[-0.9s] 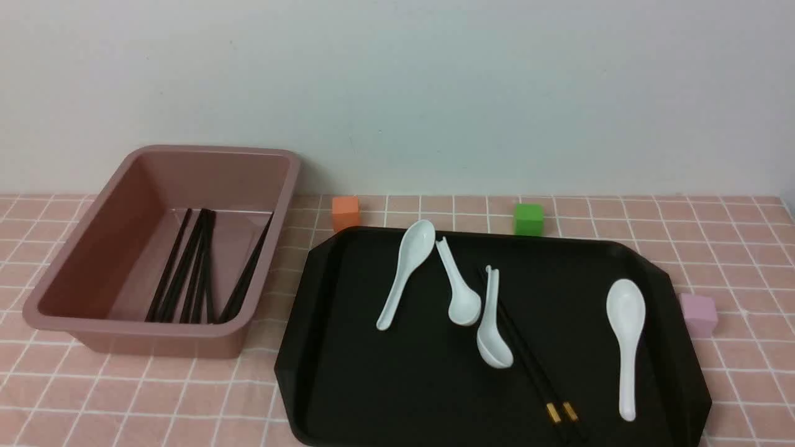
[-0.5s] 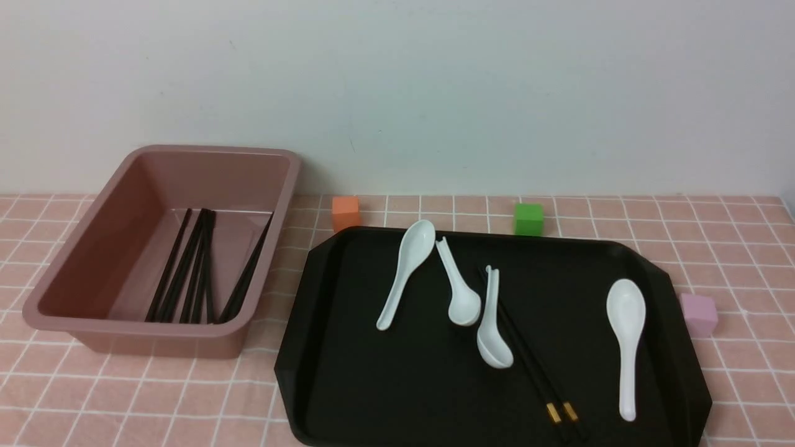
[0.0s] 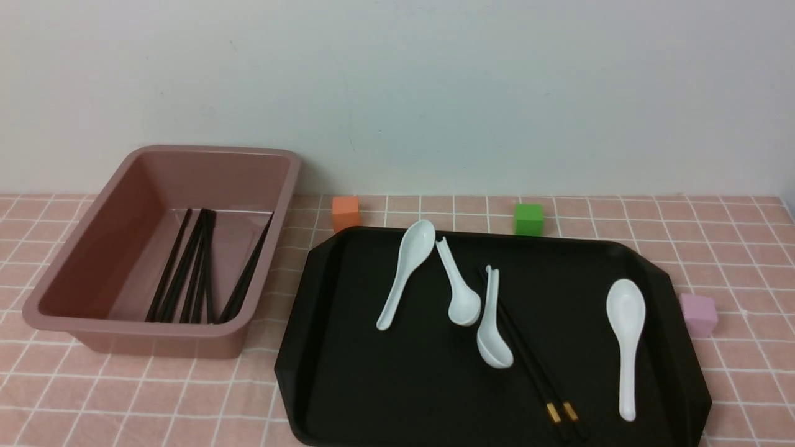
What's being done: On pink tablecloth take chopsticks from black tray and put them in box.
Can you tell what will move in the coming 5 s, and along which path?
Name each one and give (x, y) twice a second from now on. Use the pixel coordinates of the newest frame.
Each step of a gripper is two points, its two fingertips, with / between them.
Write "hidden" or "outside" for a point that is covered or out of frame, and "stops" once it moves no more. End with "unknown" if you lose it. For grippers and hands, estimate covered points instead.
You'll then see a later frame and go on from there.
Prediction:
pair of black chopsticks with gold bands: (534, 360) (534, 360) (534, 360) (534, 360) (534, 360) (533, 360) (507, 303) (463, 207) (353, 152) (238, 136) (211, 266)
white soup spoon: (493, 323) (493, 323) (493, 323) (493, 323) (493, 323) (492, 322) (490, 295) (486, 252) (479, 242) (471, 241) (467, 244)
robot's right gripper: outside outside outside (634, 425)/(636, 424) (542, 402)/(581, 385) (535, 407)/(569, 397) (559, 406)/(573, 402) (535, 290)/(552, 286) (429, 267)/(445, 260) (238, 192)/(253, 188) (195, 217)/(247, 198)

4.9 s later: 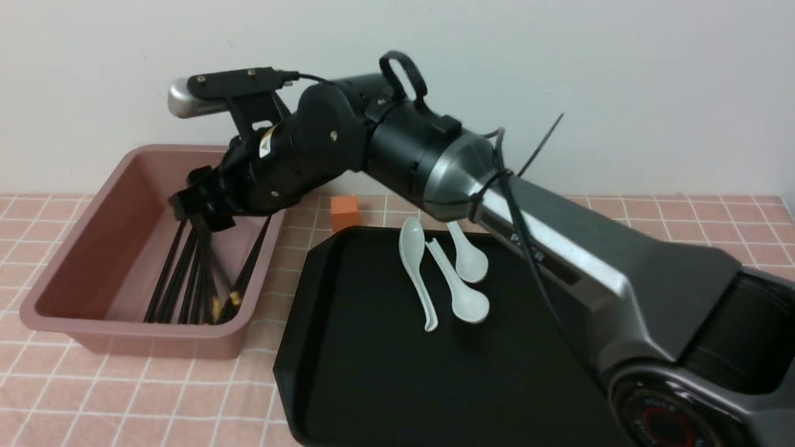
plain black chopstick: (166, 264) (143, 262) stops
robot's right gripper: (191, 215)/(236, 201) (294, 138)/(325, 125) (500, 107)/(500, 107) (538, 76)/(538, 76) (734, 209)/(735, 209) outside outside outside stops

